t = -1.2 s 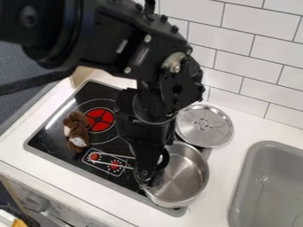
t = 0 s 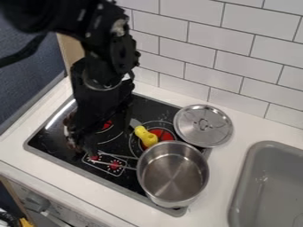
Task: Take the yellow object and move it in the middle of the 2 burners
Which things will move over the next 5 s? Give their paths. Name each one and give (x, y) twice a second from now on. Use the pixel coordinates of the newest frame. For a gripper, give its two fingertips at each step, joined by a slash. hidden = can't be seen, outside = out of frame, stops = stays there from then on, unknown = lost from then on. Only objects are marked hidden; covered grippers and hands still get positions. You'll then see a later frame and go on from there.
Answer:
yellow-handled toy knife: (144, 133) (144, 133) (144, 133) (144, 133) (140, 130) (134, 125) (129, 121) (93, 132) (73, 137) (78, 132) (79, 117)
black robot gripper: (92, 157)/(125, 134) (104, 151)/(137, 131) (116, 145)/(148, 129) (129, 143)/(159, 130) (129, 141)/(154, 129) (126, 136)/(146, 124) (124, 131)/(138, 119) (89, 146)/(102, 129) (70, 152)/(82, 133) (75, 147)/(87, 128) (76, 129)/(89, 113)

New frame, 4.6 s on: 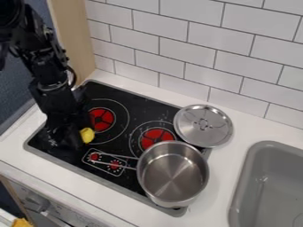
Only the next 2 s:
yellow-handled toy knife: (79, 131) (80, 114) (87, 99) (106, 94) (120, 103)
black robot gripper: (76, 146)/(88, 127) (77, 126)/(89, 110) (84, 111)/(93, 96) (104, 106)/(115, 92) (117, 116)/(128, 100)

